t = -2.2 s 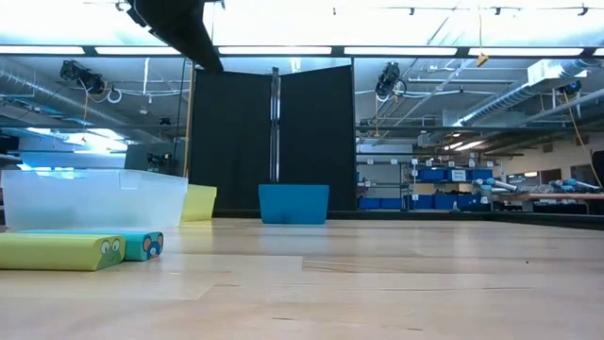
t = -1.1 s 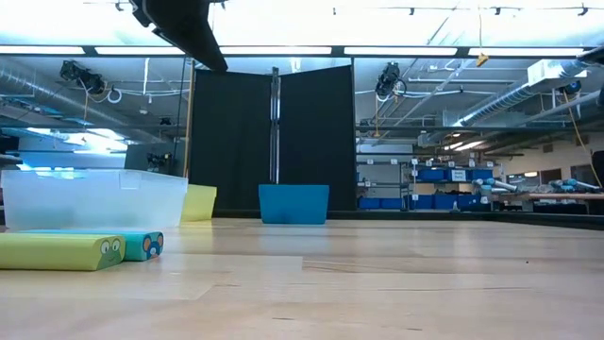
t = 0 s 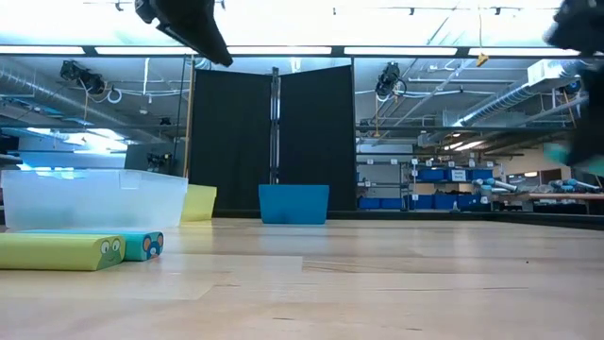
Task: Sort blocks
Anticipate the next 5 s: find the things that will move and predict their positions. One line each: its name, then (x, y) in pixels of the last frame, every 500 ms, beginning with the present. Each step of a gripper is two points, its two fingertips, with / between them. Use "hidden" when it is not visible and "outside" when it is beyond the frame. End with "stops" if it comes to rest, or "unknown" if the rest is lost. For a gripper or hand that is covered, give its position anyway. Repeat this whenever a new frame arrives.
green block: (579, 160) (407, 101) (260, 33) (167, 83) (106, 159) (101, 209) (102, 217) stops
robot's left gripper: (221, 62)/(231, 65) outside outside outside outside outside outside (129, 59)/(137, 40) (9, 148)/(30, 145) outside outside
robot's right gripper: (586, 175)/outside (392, 101)/(405, 110) (248, 19)/(257, 33) (156, 60)/(166, 71) (94, 121)/(112, 134) (131, 62)/(153, 78) (310, 31)/(320, 49) (367, 2)/(374, 23) outside/(391, 4) outside outside

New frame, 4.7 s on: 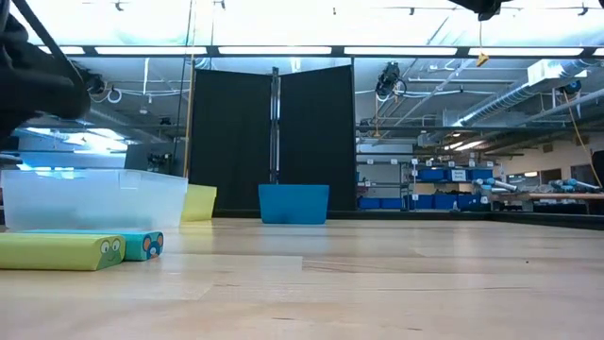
green block: hidden hidden hidden (3, 221) (15, 174) (67, 111) (123, 113) (132, 134) (127, 207) (125, 212) (125, 212)
robot's left gripper: outside outside outside outside outside (72, 91)/(86, 88) (113, 125)/(126, 128) (119, 135)/(136, 141) (141, 116)/(167, 123) (207, 94)/(227, 99) (266, 78)/(283, 82)

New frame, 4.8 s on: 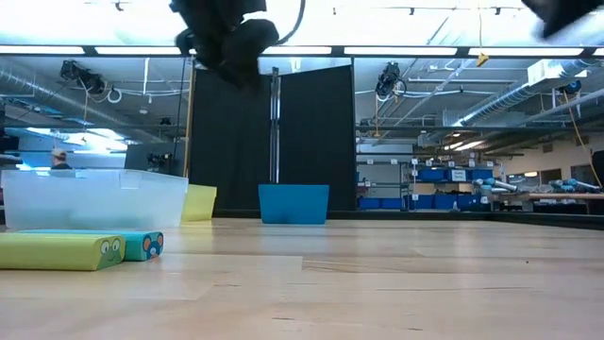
robot's left gripper: (243, 90)/(260, 95) (278, 69)/(294, 73) (277, 69)/(294, 73) (278, 70)/(294, 73) (278, 70)/(294, 73) (278, 69)/(294, 73) (281, 67)/(295, 73) (282, 66)/(298, 69) stops
robot's right gripper: outside/(542, 36) outside outside outside outside outside outside outside outside outside outside

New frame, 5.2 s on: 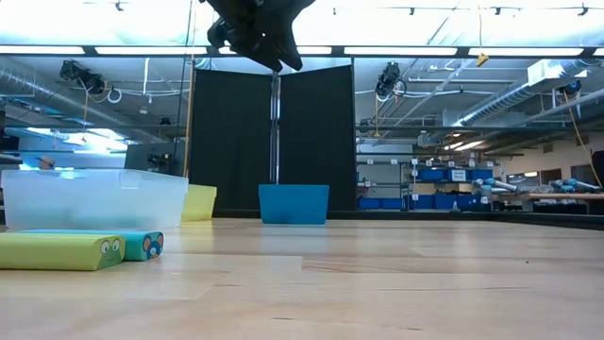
purple block: hidden hidden (442, 94) (394, 117) (334, 144) (286, 166) hidden hidden hidden hidden hidden
robot's left gripper: (282, 70)/(301, 68) (284, 60)/(302, 60) outside outside outside outside outside (237, 8)/(247, 6) (285, 48)/(300, 43) (418, 87)/(441, 65) (542, 110)/(586, 81)
robot's right gripper: outside outside (527, 119)/(510, 118) (333, 98)/(336, 100) (299, 120)/(303, 123) (280, 147)/(289, 153) (318, 67)/(326, 76) (391, 0)/(393, 15) outside outside outside

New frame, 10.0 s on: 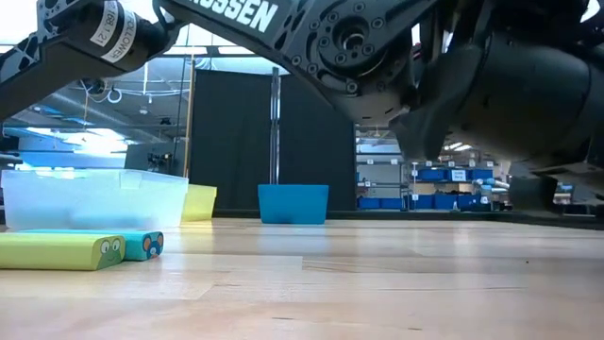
dark blue block: hidden hidden hidden (572, 147) (502, 140) (432, 132) (362, 125) (320, 129) (308, 149) (300, 168) hidden
robot's left gripper: outside outside outside (543, 140)/(568, 139) (469, 126)/(486, 127) (409, 122)/(421, 126) (354, 118)/(364, 124) (307, 118)/(314, 126) (299, 138)/(304, 146) (291, 147)/(297, 159) (299, 128)/(310, 145)

